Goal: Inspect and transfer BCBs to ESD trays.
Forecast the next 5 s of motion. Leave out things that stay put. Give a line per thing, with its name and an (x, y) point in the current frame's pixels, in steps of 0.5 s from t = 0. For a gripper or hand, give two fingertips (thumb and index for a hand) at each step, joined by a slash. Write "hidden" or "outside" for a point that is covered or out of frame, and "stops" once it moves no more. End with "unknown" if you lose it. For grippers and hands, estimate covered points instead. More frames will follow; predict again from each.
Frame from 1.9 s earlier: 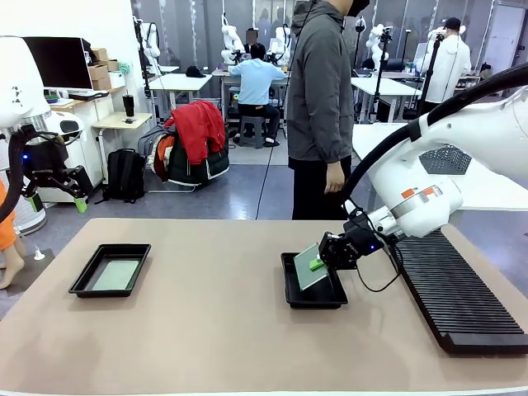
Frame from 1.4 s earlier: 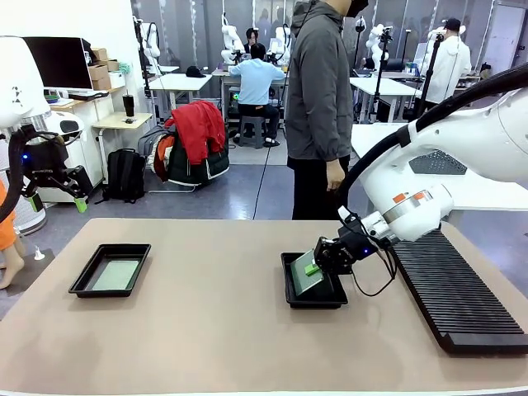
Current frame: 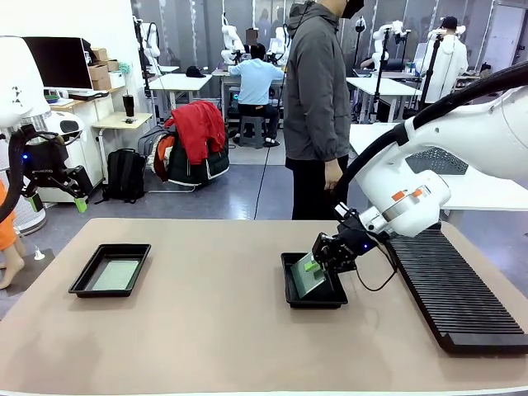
human hand: (340, 184)/(334, 190) (339, 185)/(333, 191) (339, 186)/(332, 192) (340, 186)/(333, 191) (338, 187)/(332, 192) (340, 189)/(333, 194) (341, 192)/(335, 197) (343, 195)/(336, 201) (345, 199)/(338, 205) (349, 202)/(343, 207) (350, 202)/(344, 207)
robot's left gripper: (80, 211)/(41, 210) (80, 211)/(41, 210) (80, 211)/(41, 210) (80, 211)/(41, 210) (80, 211)/(41, 210) (80, 211)/(41, 210) (80, 211)/(41, 210) (80, 211)/(41, 210) (95, 209)/(55, 209) (153, 212)/(108, 216) (217, 223)/(172, 228)
robot's right gripper: (314, 275)/(304, 266) (333, 266)/(310, 255) (366, 250)/(330, 244) (372, 243)/(335, 239) (371, 244)/(335, 239) (371, 244)/(335, 239) (371, 244)/(335, 239) (371, 244)/(335, 239) (375, 241)/(339, 235) (394, 239)/(361, 225) (410, 245)/(382, 228)

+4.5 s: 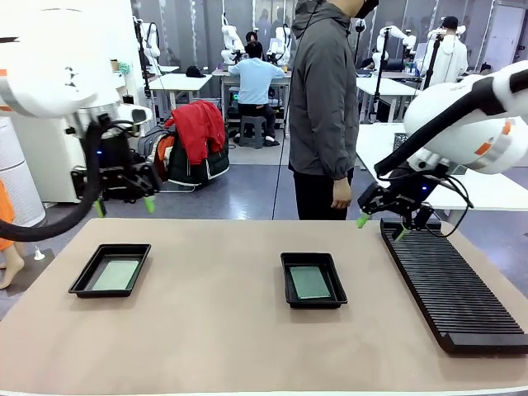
human hand: (349, 202)/(343, 207) (350, 202)/(344, 207) (349, 202)/(342, 207) (349, 201)/(342, 206) (348, 200)/(341, 205) (346, 197)/(340, 202) (346, 190)/(339, 194) (341, 181)/(334, 185) (334, 179)/(328, 183) stops
robot's left gripper: (153, 212)/(108, 216) (217, 223)/(172, 228) (264, 232)/(221, 235) (292, 243)/(253, 244) (303, 259)/(266, 260) (303, 270)/(268, 271) (302, 275)/(268, 276) (302, 277)/(268, 277) (302, 277)/(269, 277) (299, 280)/(271, 281) (298, 279)/(277, 280)
robot's right gripper: (394, 239)/(361, 225) (410, 245)/(382, 228) (421, 251)/(398, 231) stops

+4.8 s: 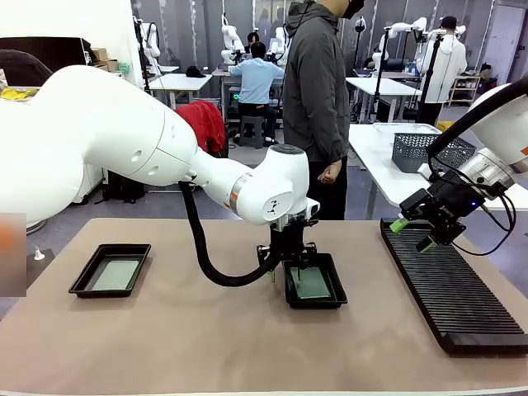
green circuit board: (309, 282) (309, 282) (309, 282) (309, 283) (309, 283) (309, 280) (309, 272) (298, 264) (272, 254) (239, 248) (215, 251)
black plastic tray: (314, 280) (314, 280) (314, 280) (313, 280) (312, 280) (312, 278) (312, 270) (300, 262) (272, 252) (237, 246) (212, 249)
human hand: (334, 178)/(328, 182) (334, 178)/(327, 183) (333, 178)/(327, 183) (339, 184)/(335, 189) (346, 189)/(343, 195) (348, 191)/(346, 197) (352, 194)/(348, 200) (353, 195)/(347, 201) (354, 192)/(348, 198) (355, 192)/(349, 198) (350, 199)/(344, 205)
robot's left gripper: (299, 279)/(275, 279) (295, 279)/(278, 280) (291, 278)/(281, 278) (287, 279)/(284, 279) (286, 279)/(285, 279) (286, 276)/(285, 276) (288, 268)/(287, 269) (278, 262)/(277, 262) (249, 249)/(248, 250) (217, 245)/(216, 245) (192, 248)/(191, 248)

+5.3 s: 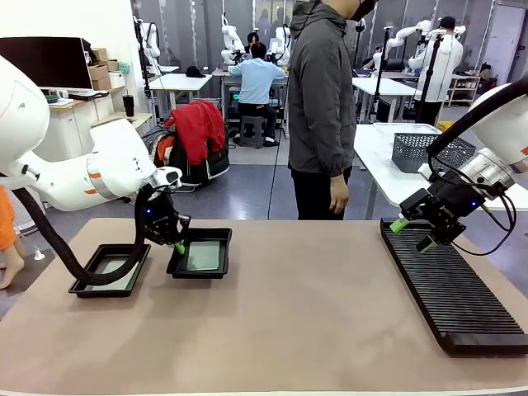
green circuit board: (204, 255) (189, 263) (188, 266) (186, 268) (186, 272) stops
black plastic tray: (200, 252) (186, 261) (184, 263) (183, 266) (182, 270) stops
human hand: (346, 205)/(339, 212) (351, 196)/(343, 202) (350, 191)/(343, 198) (349, 187)/(342, 193) (349, 185)/(342, 191) (347, 185)/(340, 191) (345, 185)/(339, 191) (344, 185)/(337, 191) stops
robot's left gripper: (180, 252)/(179, 252) (167, 258)/(166, 259) (163, 263)/(162, 263) (163, 265)/(162, 265) (168, 263)/(157, 266) (176, 253)/(149, 257) (167, 240)/(131, 241) (158, 228)/(120, 228) (155, 224)/(116, 223) stops

